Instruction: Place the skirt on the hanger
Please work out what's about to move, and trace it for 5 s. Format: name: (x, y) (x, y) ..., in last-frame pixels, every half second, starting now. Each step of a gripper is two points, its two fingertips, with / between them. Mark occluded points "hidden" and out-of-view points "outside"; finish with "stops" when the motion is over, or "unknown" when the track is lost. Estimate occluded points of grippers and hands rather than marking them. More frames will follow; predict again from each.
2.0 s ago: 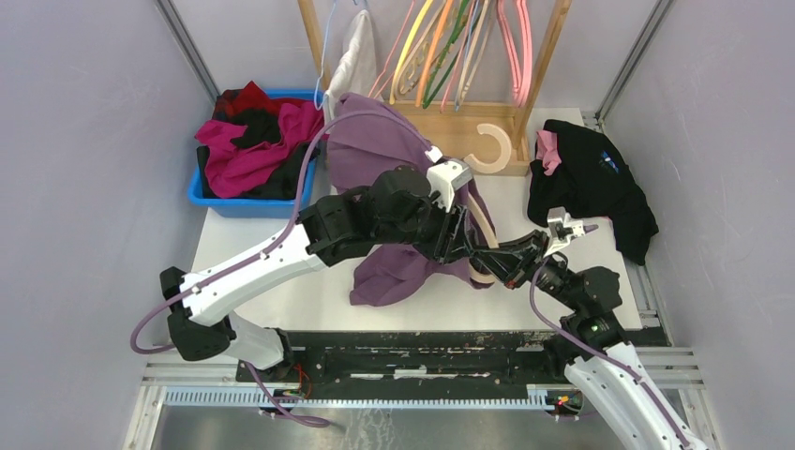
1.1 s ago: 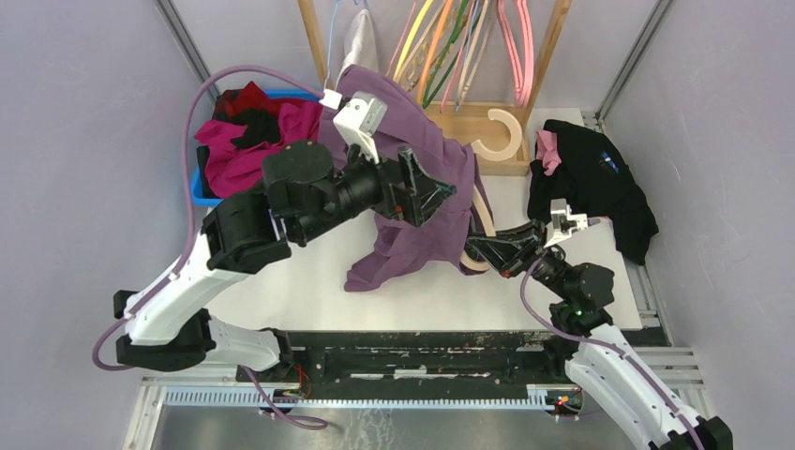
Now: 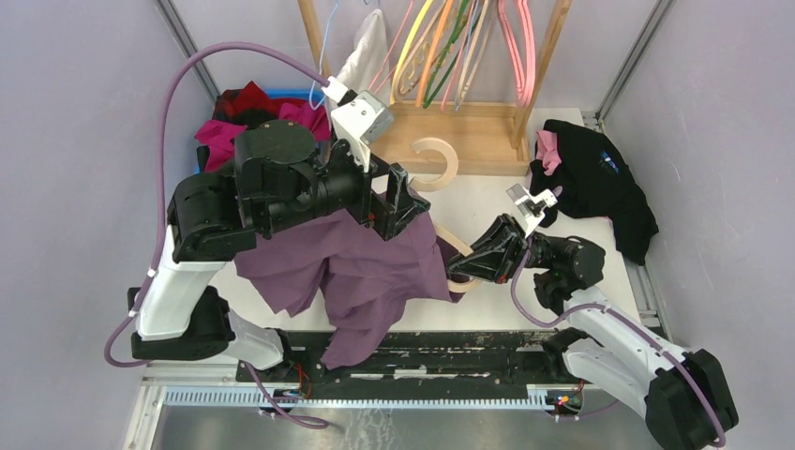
purple skirt: (345, 267) (338, 287) (339, 292) (342, 296) (346, 300) (349, 300) (355, 299) (349, 295) stops
beige wooden hanger: (375, 219) (370, 235) (370, 243) (372, 247) (373, 250) (378, 249) (384, 245) (379, 238) (381, 235) stops
robot's left gripper: (394, 170)/(429, 204) (393, 206)/(420, 243) (393, 231)/(411, 258) (397, 244)/(408, 261) (396, 247)/(408, 264) (410, 238)/(423, 253) (404, 234)/(418, 248) (394, 225)/(408, 240) (398, 225)/(412, 239) stops
robot's right gripper: (447, 264)/(447, 264) (450, 272)/(450, 272) (451, 277)/(451, 277) (454, 283)/(453, 283) (454, 284)/(454, 284) (455, 275)/(451, 256) (453, 251)/(458, 232) (470, 259)/(482, 245) (462, 277)/(474, 269) (457, 275)/(469, 269) (478, 285)/(489, 275)

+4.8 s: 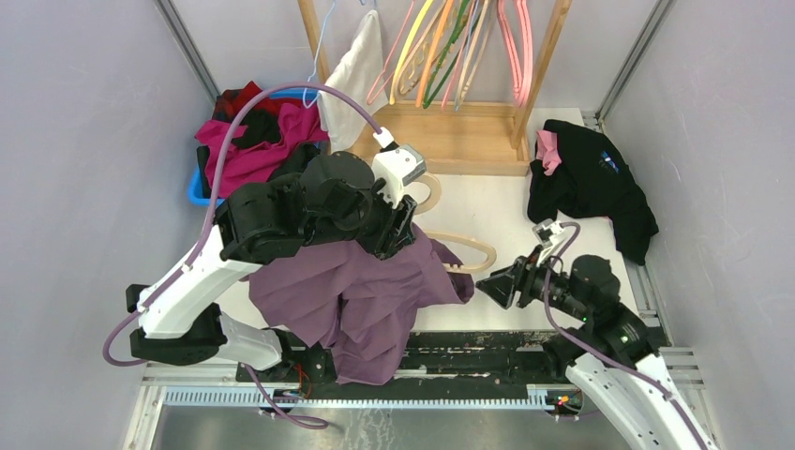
purple skirt: (352, 292) (355, 291) (358, 290) (340, 301) (348, 306) (357, 311) (364, 315) stops
beige wooden hanger: (384, 235) (389, 235) (393, 231) (367, 258) (380, 263) (393, 267) (405, 271) (407, 271) (409, 272) stops
robot's left gripper: (400, 224)/(415, 238) (406, 226)/(420, 241) (411, 222)/(426, 236) (416, 226)/(416, 227) (419, 225)/(419, 225) (435, 234)/(435, 234) (453, 238)/(453, 238) (453, 239)/(453, 239) (455, 243)/(455, 243) (459, 251)/(459, 251) (460, 252)/(460, 252)
robot's right gripper: (476, 283)/(489, 275) (471, 297)/(479, 285) (456, 305)/(463, 293) (445, 311)/(446, 309) (456, 312)/(463, 303) (469, 283)/(480, 265) (426, 262)/(437, 237) (418, 272)/(426, 240) (438, 269)/(447, 234) (432, 261)/(436, 224) (430, 274)/(423, 239)

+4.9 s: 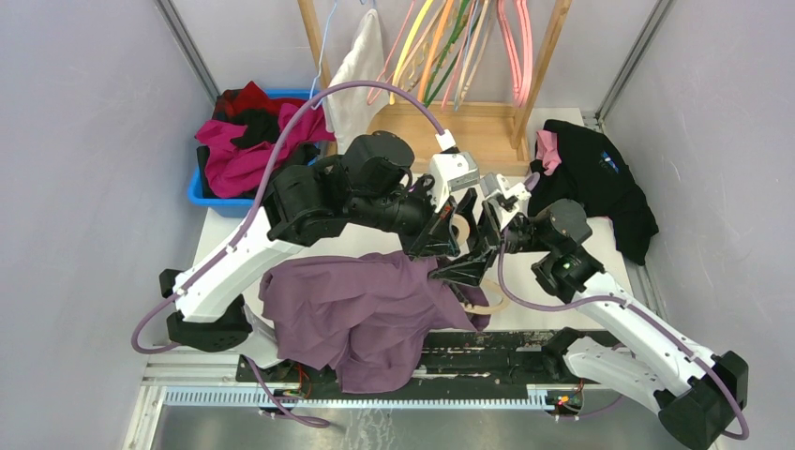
purple skirt: (364, 313) (369, 313) (369, 313) (366, 309) (388, 312) (408, 285) (432, 229) (435, 211) (436, 209) (439, 209) (447, 218)
beige wooden hanger: (412, 275) (417, 275) (419, 275) (408, 271) (421, 278) (448, 248) (472, 210) (478, 200) (481, 200) stops
robot's left gripper: (459, 252)/(459, 252) (464, 251)/(464, 251) (465, 252)/(465, 252) (455, 238)/(456, 240) (427, 173)/(449, 202) (417, 173)/(442, 197) (413, 263)/(429, 278) (435, 292)/(450, 305) (449, 280)/(466, 290) (458, 272)/(458, 272) (460, 279)/(460, 279)
robot's right gripper: (429, 272)/(422, 237) (427, 273)/(416, 240) (418, 286)/(407, 261) (410, 271)/(409, 265) (421, 276)/(421, 272) (447, 236)/(449, 233) (469, 190)/(472, 189) (469, 183)/(472, 182) (478, 182)/(481, 182) (481, 187)/(484, 186) (480, 191)/(483, 191)

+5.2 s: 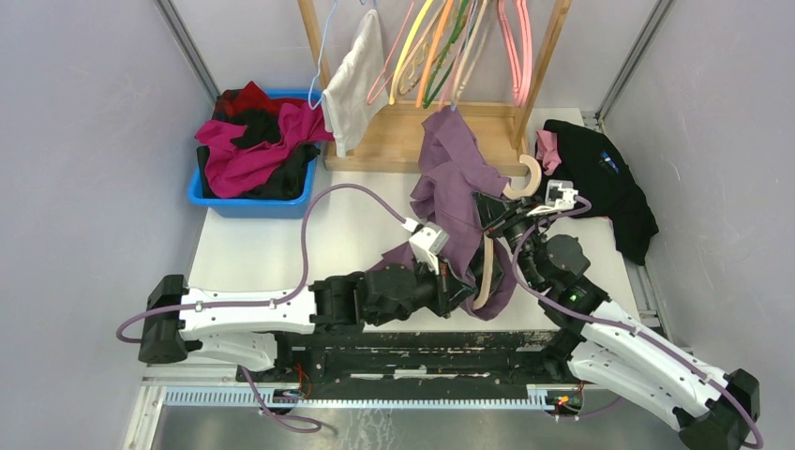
purple skirt: (452, 224) (448, 236) (450, 261) (443, 277) (439, 278) (438, 278) (437, 285) (449, 282) (455, 279) (451, 276) (447, 273)
beige wooden hanger: (481, 206) (475, 205) (480, 216) (466, 227) (462, 230) (466, 230) (466, 231) (472, 227) (476, 225) (473, 226) (466, 228)
robot's left gripper: (477, 289)/(477, 289) (500, 275)/(500, 275) (503, 242)/(503, 242) (477, 211)/(477, 211) (446, 204)/(446, 204) (412, 205)/(412, 205) (399, 218)/(399, 218) (402, 231)/(402, 231) (406, 233)/(406, 233) (401, 240)/(401, 240) (386, 246)/(396, 248)
robot's right gripper: (476, 190)/(479, 190) (469, 189)/(472, 189) (470, 202)/(472, 203) (455, 219)/(456, 221) (455, 222)/(456, 224) (456, 227)/(458, 229) (459, 229)/(462, 230) (472, 226)/(475, 226) (475, 225)/(478, 225) (481, 231)/(483, 230) (477, 234)/(478, 233)

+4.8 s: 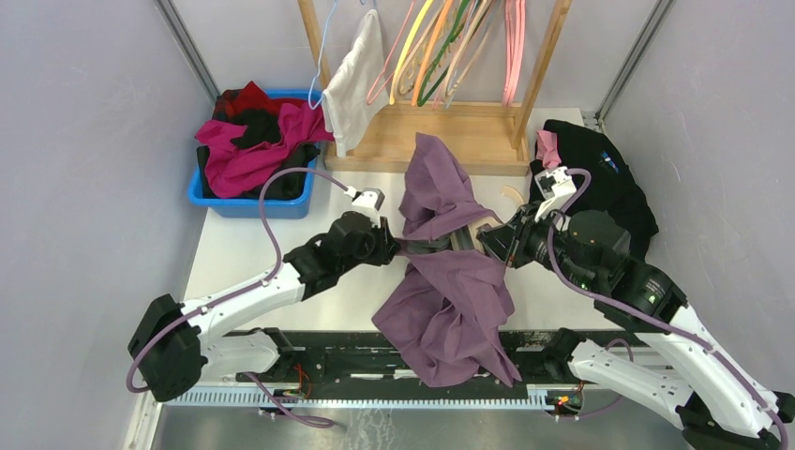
beige wooden hanger: (467, 227) (463, 230) (459, 233) (455, 236) (459, 240) (464, 242) stops
bunch of colourful hangers: (451, 47) (451, 47) (451, 47) (451, 47) (451, 47) (451, 47) (451, 47) (457, 47) (473, 48) (498, 47) (499, 47)
robot's left gripper: (391, 243)/(397, 244) (367, 243)/(388, 246) (351, 218)/(386, 221) (345, 156)/(385, 157) (343, 108)/(382, 104) (362, 51)/(401, 50) (367, 5)/(403, 4) (394, 23)/(423, 25) (421, 14)/(451, 23) (447, 29)/(477, 41) (414, 50)/(448, 60)

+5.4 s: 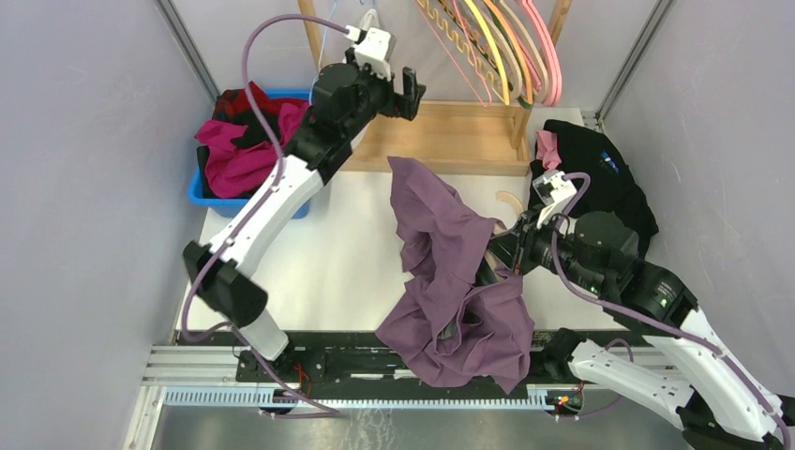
purple skirt: (455, 278) (450, 288) (445, 298) (442, 301) (439, 302) (435, 307) (431, 312) stops
beige wooden hanger: (466, 246) (451, 256) (436, 268) (429, 271) stops
robot's left gripper: (391, 74)/(426, 87) (374, 141)/(404, 162) (390, 198)/(407, 223) (401, 227)/(406, 257) (417, 254)/(421, 283) (418, 262)/(421, 275) (417, 262)/(420, 275) (416, 261)/(420, 274) (416, 260)/(419, 272) (415, 258)/(418, 271) (417, 254)/(420, 266)
robot's right gripper: (482, 240)/(484, 239) (453, 235)/(454, 234) (447, 254)/(448, 252) (444, 254)/(444, 252) (436, 257)/(436, 255) (434, 258)/(434, 256) (438, 259)/(439, 247) (459, 256)/(465, 239) (469, 264)/(480, 248) (465, 283)/(472, 267) (457, 289)/(462, 274)

